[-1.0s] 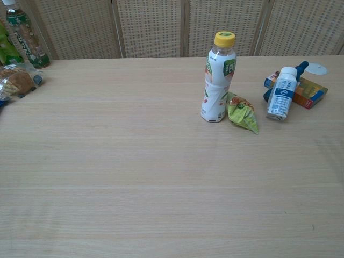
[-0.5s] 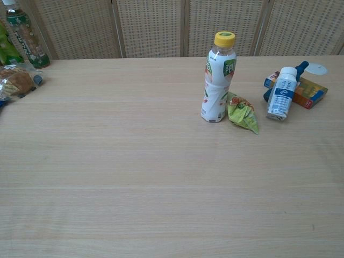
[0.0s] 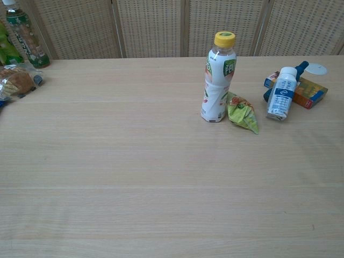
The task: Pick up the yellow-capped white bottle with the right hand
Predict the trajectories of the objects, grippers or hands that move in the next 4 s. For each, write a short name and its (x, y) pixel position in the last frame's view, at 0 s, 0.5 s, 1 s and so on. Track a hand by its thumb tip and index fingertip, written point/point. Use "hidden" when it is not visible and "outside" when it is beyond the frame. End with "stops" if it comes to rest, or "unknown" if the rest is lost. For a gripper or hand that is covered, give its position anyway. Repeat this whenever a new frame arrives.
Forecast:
yellow-capped white bottle: (219, 78) (219, 78) (219, 78) (218, 78) (216, 78) (227, 75) (246, 51) (252, 8) hidden
five-fingered robot hand: outside (267, 64)/(270, 11) (230, 74)/(232, 28) (215, 87)/(218, 48) (204, 87)/(209, 55) (212, 74)/(222, 48) (230, 60)/(243, 32) outside outside

